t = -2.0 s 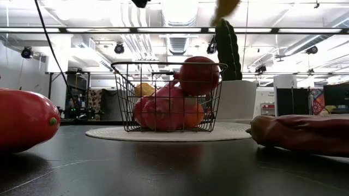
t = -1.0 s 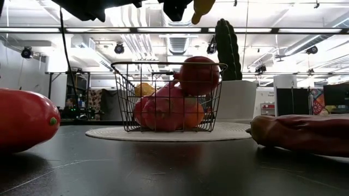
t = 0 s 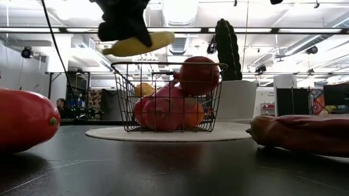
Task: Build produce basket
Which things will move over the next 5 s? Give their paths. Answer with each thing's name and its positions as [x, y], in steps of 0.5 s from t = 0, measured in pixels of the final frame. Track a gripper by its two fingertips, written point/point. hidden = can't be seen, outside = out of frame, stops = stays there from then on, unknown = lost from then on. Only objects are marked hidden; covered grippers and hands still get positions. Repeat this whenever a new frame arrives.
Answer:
yellow banana: [140, 44] [143, 50] [143, 64] [142, 75] stops
long dark red pepper: [306, 134] [306, 134] [306, 134] [306, 134] [306, 134] [306, 134] [306, 134] [304, 128] [299, 117] [284, 41] [224, 3]
left gripper: [150, 47]/[140, 43] [155, 52]/[144, 49] [160, 53]/[147, 59] [169, 31]/[159, 46] outside outside outside outside outside outside outside
right gripper: outside outside [242, 4]/[243, 7] [243, 6]/[244, 10] [239, 14]/[241, 18] [252, 36]/[255, 38] [278, 65]/[281, 64] [299, 92]/[297, 87] [318, 118]/[305, 110] [297, 50]/[289, 42] outside

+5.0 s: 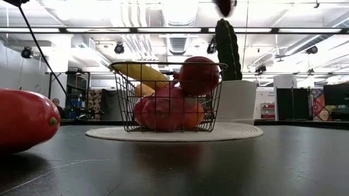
long dark red pepper: [224, 3] [172, 10] [180, 34] [186, 57] [192, 79] [191, 85] [191, 90] stops
left gripper: outside outside outside outside outside outside outside outside outside [0, 90]/[9, 86] [0, 121]/[8, 113]
right gripper: outside [162, 2]/[180, 5] [175, 33]/[188, 33] [180, 48]/[191, 49] [184, 64]/[195, 65] [198, 38]/[205, 41] [212, 13]/[215, 16] [216, 13]/[219, 17] [220, 13]/[223, 17] stops

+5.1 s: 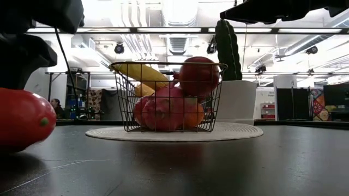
red-orange mango: [20, 120] [29, 104] [129, 4] [156, 7] [178, 8] [184, 5] [197, 5] [201, 5] [201, 6] [200, 8] [197, 23]
left gripper: [0, 128]/[8, 120] [0, 112]/[16, 103] outside outside [185, 1]/[167, 3] [192, 0]/[174, 0] [201, 0]/[186, 1] [205, 0]/[190, 2] [205, 0]/[190, 2] [206, 0]/[189, 4] outside
right gripper: [220, 14]/[223, 17] [220, 14]/[223, 17] [219, 19]/[221, 22] outside outside outside outside outside outside [194, 0]/[205, 0] [190, 12]/[200, 13]

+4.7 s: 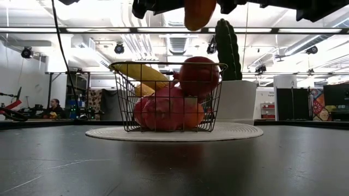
red-orange mango: [200, 9] [195, 32] [191, 56] [184, 76] [182, 79] stops
bunch of black grapes: hidden hidden hidden hidden hidden hidden hidden hidden hidden [119, 7] [151, 53]
left gripper: [206, 0]/[188, 5] outside outside outside [120, 5]/[112, 3] outside outside outside outside outside [157, 38]/[148, 39]
right gripper: [194, 0]/[205, 0] [187, 20]/[197, 22] [180, 39]/[190, 45] [167, 46]/[181, 53] [176, 29]/[188, 37] [184, 19]/[192, 28] [186, 17]/[193, 26] [190, 18]/[196, 26] [203, 8]/[207, 13] [218, 0]/[221, 0] [216, 3]/[219, 7]

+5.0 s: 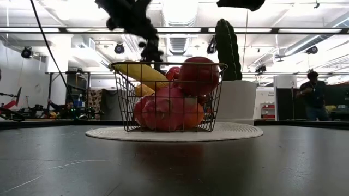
bunch of black grapes: [151, 53] [144, 75] [142, 74] [139, 73] stops
left gripper: [157, 38]/[148, 39] [163, 57]/[153, 58] [154, 40]/[145, 41] [144, 24]/[136, 25] [136, 11]/[130, 11] [91, 12]/[87, 14] [87, 25]/[84, 27] [86, 44]/[83, 45] [87, 57]/[84, 59] [88, 65]/[85, 67] [88, 71]/[85, 72]
right gripper: [216, 3]/[219, 7] [218, 8]/[220, 11] [221, 12]/[222, 17] [224, 16]/[224, 23] [224, 19]/[224, 26] [229, 26]/[233, 25] [251, 29]/[255, 22] [275, 16]/[278, 8] [276, 18]/[282, 22] [270, 32]/[279, 31] [265, 56]/[270, 65]

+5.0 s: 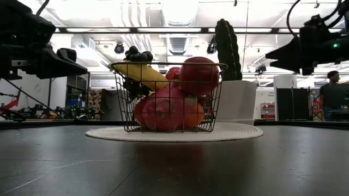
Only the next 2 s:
left gripper: [88, 71]/[85, 72] [87, 77]/[84, 79] [87, 83]/[83, 85] [85, 89]/[81, 92] [83, 93]/[80, 96]

